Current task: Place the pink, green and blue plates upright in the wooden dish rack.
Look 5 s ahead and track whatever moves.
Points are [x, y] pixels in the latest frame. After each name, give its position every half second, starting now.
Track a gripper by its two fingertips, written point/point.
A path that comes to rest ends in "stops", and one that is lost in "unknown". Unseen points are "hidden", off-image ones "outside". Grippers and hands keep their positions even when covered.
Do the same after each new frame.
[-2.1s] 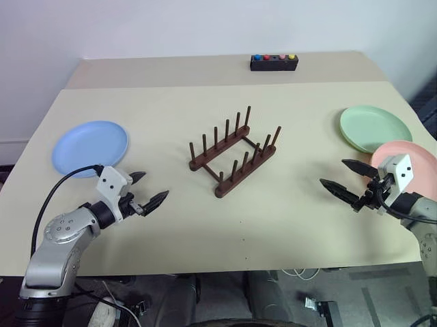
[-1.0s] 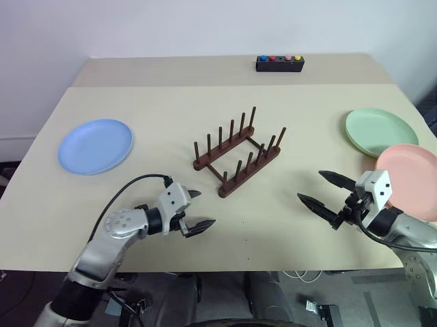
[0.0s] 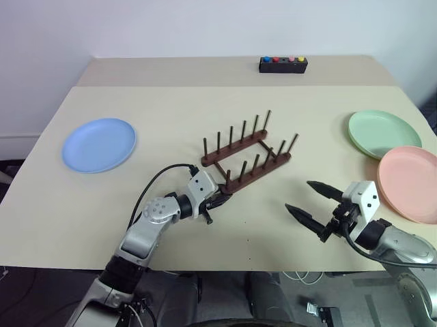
wooden dish rack: [248, 155] [283, 170] [282, 171] [282, 171] [279, 167] [272, 160] [269, 155] [267, 152] [270, 148] stops
left gripper: [226, 185]/[233, 194] [244, 189]/[247, 200] [240, 181]/[244, 205] [236, 196]/[238, 207] [244, 203]/[245, 206] [244, 188]/[245, 191] [241, 180]/[241, 183] [239, 176]/[240, 178] [239, 175]/[240, 177] [234, 171]/[236, 173] [239, 185]/[240, 187]
right gripper: [307, 181]/[285, 204] [309, 196]/[289, 219] [311, 193]/[290, 215] [319, 201]/[314, 207] [323, 196]/[321, 198] [313, 185]/[312, 188] [312, 189]/[310, 192] [300, 188]/[299, 191] [296, 171]/[294, 173] [311, 181]/[309, 184] [373, 174]/[345, 195]

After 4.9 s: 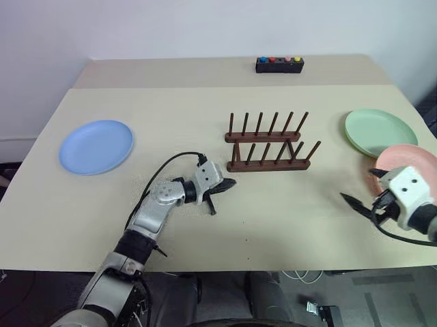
pink plate: [414, 182] [417, 183] [417, 181] [360, 60] [324, 65] [316, 86] [319, 103] [317, 122] stops
green plate: [381, 134] [382, 134] [384, 135] [387, 137] [384, 136] [384, 136] [383, 135] [383, 135] [383, 134] [384, 132] [390, 118]
left gripper: [236, 181]/[237, 183] [252, 204]/[253, 207] [251, 203]/[251, 206] [251, 196]/[251, 198] [247, 195]/[247, 197] [244, 195]/[245, 197] [244, 195]/[244, 197] [243, 195]/[244, 197] [243, 196]/[244, 198] [245, 195]/[245, 197] [242, 193]/[242, 195]
right gripper: [369, 170]/[340, 193] [391, 188]/[367, 204] [388, 198]/[384, 201] [347, 102]/[338, 107] [336, 88]/[325, 93] [335, 98]/[324, 102] [340, 102]/[323, 110] [353, 99]/[332, 112] [401, 107]/[373, 120] [380, 146]/[360, 157] [363, 142]/[358, 147]

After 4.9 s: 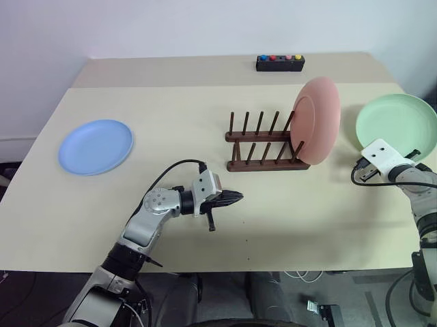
green plate: [397, 129] [358, 74] [319, 19] [261, 62] [263, 82] [269, 91] [268, 99] [269, 100] [269, 100] [269, 100] [275, 94]
left gripper: [243, 195]/[244, 197] [236, 186]/[236, 189] [228, 178]/[229, 180] [217, 174]/[218, 176] [215, 174]/[216, 176] [216, 175]/[216, 177] [219, 175]/[219, 177] stops
right gripper: [369, 151]/[364, 155] [338, 107]/[333, 114] [308, 63]/[302, 72] [266, 100]/[257, 107] [270, 108]/[259, 114] [276, 112]/[265, 117] [278, 114]/[263, 125] [279, 109]/[261, 129] [284, 104]/[265, 124] [288, 101]/[267, 119] [288, 105]/[274, 113]

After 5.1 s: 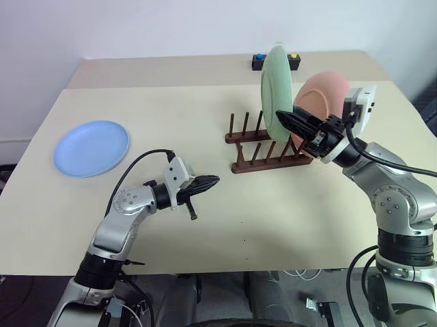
pink plate: [320, 114] [325, 116] [330, 119] [333, 121] stops
green plate: [277, 93] [277, 95] [286, 110] [284, 115] [281, 117] stops
blue plate: [91, 149] [91, 149] [91, 149] [90, 149] [91, 149] [89, 149] [89, 149] [89, 149] [97, 140] [150, 64] [201, 48]
left gripper: [219, 177]/[220, 179] [220, 176]/[221, 178] [220, 176]/[221, 178] [220, 176]/[221, 178] [215, 173]/[218, 176] [174, 156]/[185, 164] [56, 141]/[76, 145] [37, 151]/[55, 158] [56, 144]/[60, 146] [98, 57]/[103, 57] [146, 32]/[151, 33]
right gripper: [288, 106]/[275, 112] [288, 106]/[274, 114] [300, 97]/[273, 115] [302, 81]/[282, 102] [313, 59]/[288, 87] [293, 62]/[265, 107] [249, 98]/[233, 142] [238, 109]/[225, 153] [240, 109]/[226, 152] [239, 104]/[226, 148] [236, 100]/[228, 129]

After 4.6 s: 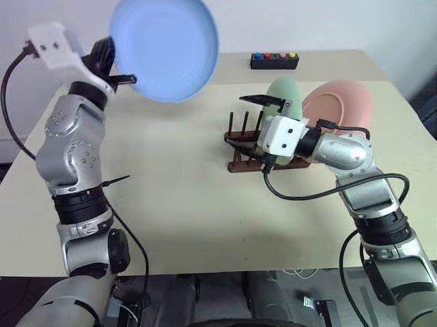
blue plate: [164, 46] [211, 49] [246, 52] [241, 44] [237, 37] [230, 47] [234, 70] [238, 93] [245, 114] [247, 116] [247, 118]
left gripper: [108, 37]/[113, 37] [156, 31]/[160, 31] [195, 28]/[198, 29] [143, 54]/[164, 56] [92, 80]/[130, 84] [134, 115]/[164, 129] [160, 138]/[185, 157] [186, 161]/[206, 185] stops
right gripper: [239, 98]/[226, 140] [235, 100]/[228, 127] [231, 106]/[234, 112] [227, 98]/[228, 104] [222, 91]/[222, 96] [222, 88]/[218, 92] [233, 94]/[226, 98] [244, 100]/[233, 103] [252, 98]/[227, 109] [255, 83]/[228, 99] [256, 71]/[229, 92]

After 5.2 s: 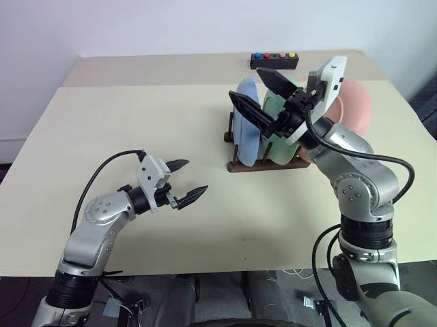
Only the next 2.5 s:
pink plate: [333, 121] [336, 122] [330, 122] [324, 121] stops
left gripper: [189, 161]/[208, 186] [205, 162]/[223, 191] [216, 163]/[233, 194] [219, 163]/[236, 195] [176, 162]/[196, 184] [161, 164]/[182, 183]
right gripper: [257, 68]/[229, 91] [363, 82]/[352, 91] [385, 95]/[381, 99] [364, 104]/[361, 109] [372, 151]/[369, 155] [369, 166]/[366, 169]

